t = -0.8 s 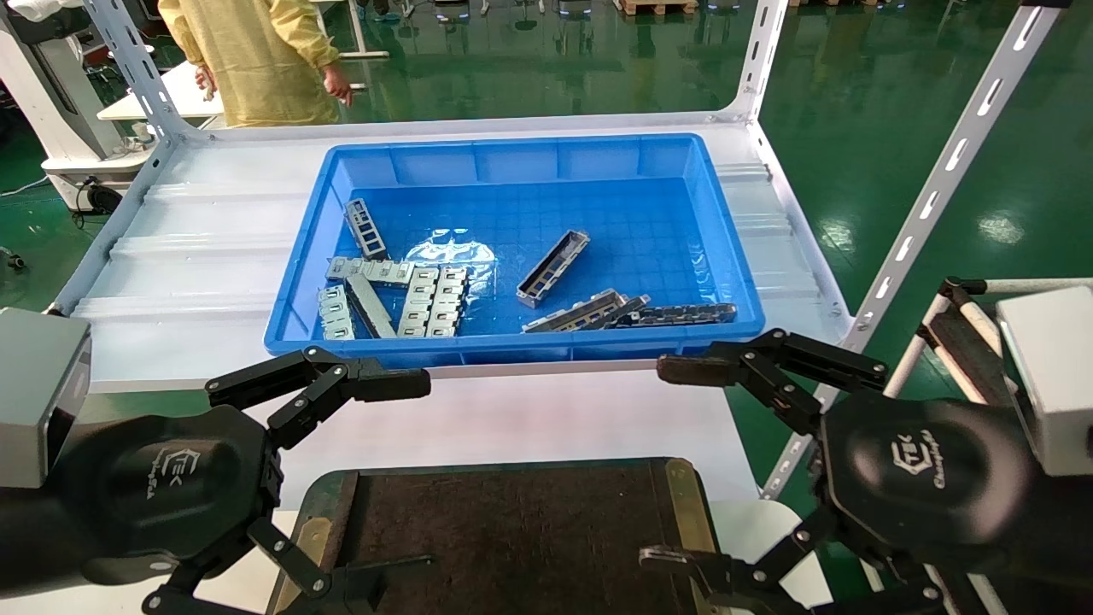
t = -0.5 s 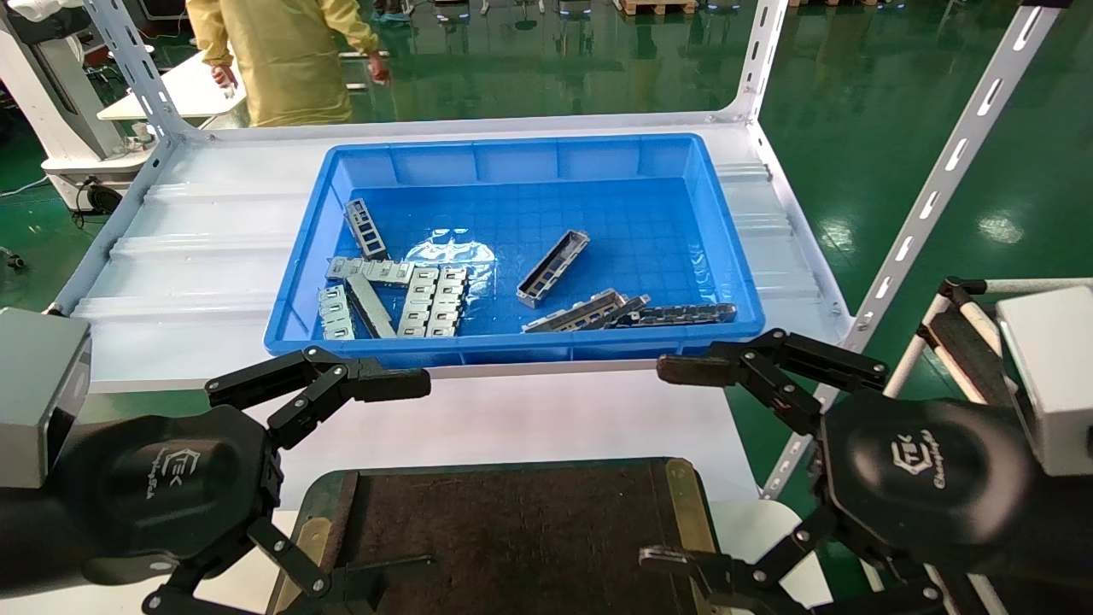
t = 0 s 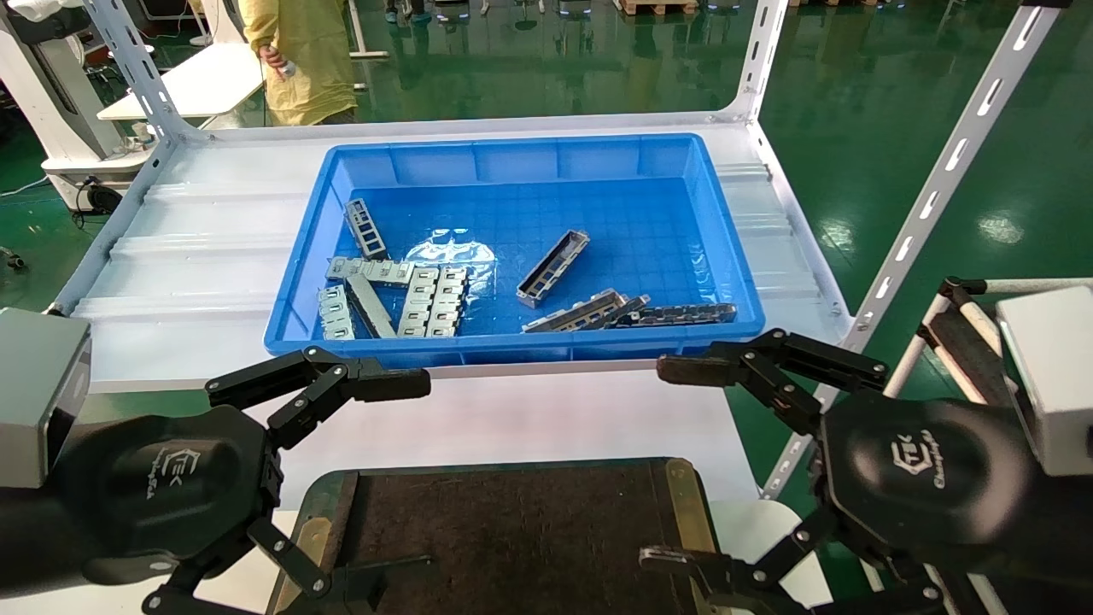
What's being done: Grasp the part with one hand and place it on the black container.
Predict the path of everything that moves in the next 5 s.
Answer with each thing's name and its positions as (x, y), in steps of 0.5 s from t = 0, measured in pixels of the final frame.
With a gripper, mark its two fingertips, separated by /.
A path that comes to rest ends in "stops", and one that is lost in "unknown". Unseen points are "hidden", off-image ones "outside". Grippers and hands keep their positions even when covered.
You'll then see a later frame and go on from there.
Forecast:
slotted metal part: (553, 268) (553, 268) (553, 268) (553, 268) (553, 268) (553, 268) (553, 268) (553, 268) (551, 267) (586, 233) (627, 220)
robot's left gripper: (419, 541)/(416, 396) (441, 502)/(430, 373) (500, 395)/(473, 305) (555, 328)/(520, 263) (573, 282)/(532, 236) (563, 278)/(518, 243) (557, 279)/(510, 248) (556, 281)/(516, 257) (545, 276)/(523, 263) (559, 241)/(547, 234) (596, 236)/(585, 225)
robot's right gripper: (713, 541)/(715, 393) (713, 541)/(715, 393) (713, 541)/(715, 393) (713, 541)/(715, 393) (713, 541)/(715, 393) (713, 541)/(715, 393) (711, 538)/(713, 395) (698, 518)/(701, 407) (686, 484)/(688, 432) (683, 463)/(684, 450) (683, 460)/(683, 453)

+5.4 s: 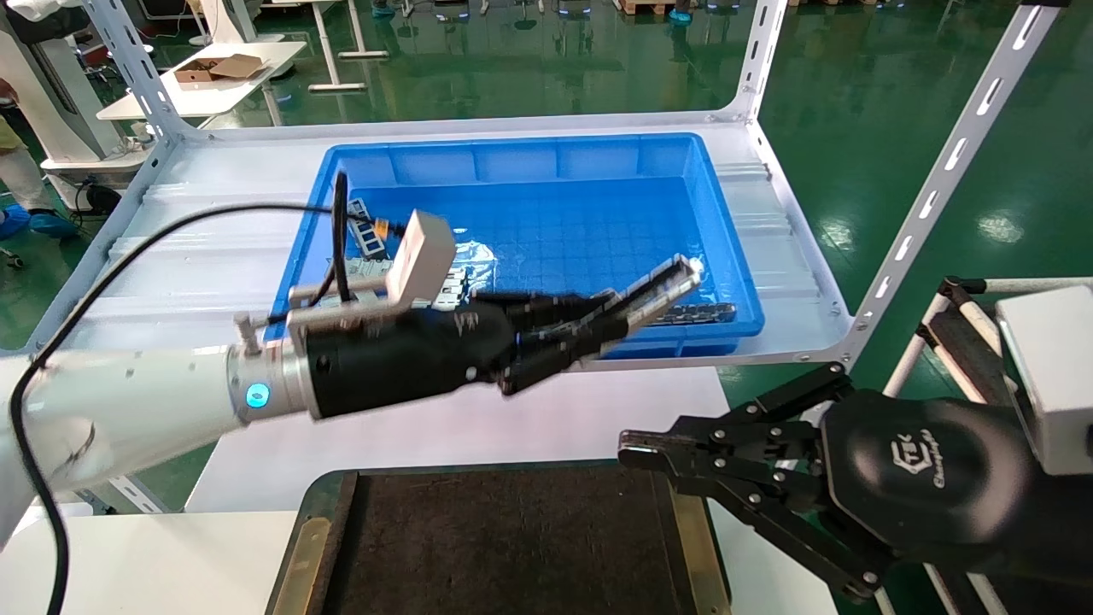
slotted metal part: (647, 301) (628, 454) (594, 522) (563, 518) (553, 517) (553, 524) stops
robot's left gripper: (607, 323)/(597, 309) (617, 499)/(607, 483) (583, 535)/(570, 528) (563, 525)/(549, 524) (556, 521)/(542, 522) (554, 531)/(541, 533) (555, 536)/(541, 537) (560, 522)/(536, 525) (566, 498)/(523, 494) (552, 532)/(503, 501) (519, 603)/(481, 542)
robot's right gripper: (683, 460)/(683, 453) (683, 460)/(683, 453) (683, 460)/(683, 453) (683, 460)/(683, 453) (683, 460)/(683, 453) (683, 460)/(683, 453) (683, 461)/(684, 452) (685, 477)/(686, 437) (695, 512)/(698, 411) (709, 535)/(711, 396) (713, 541)/(715, 393)

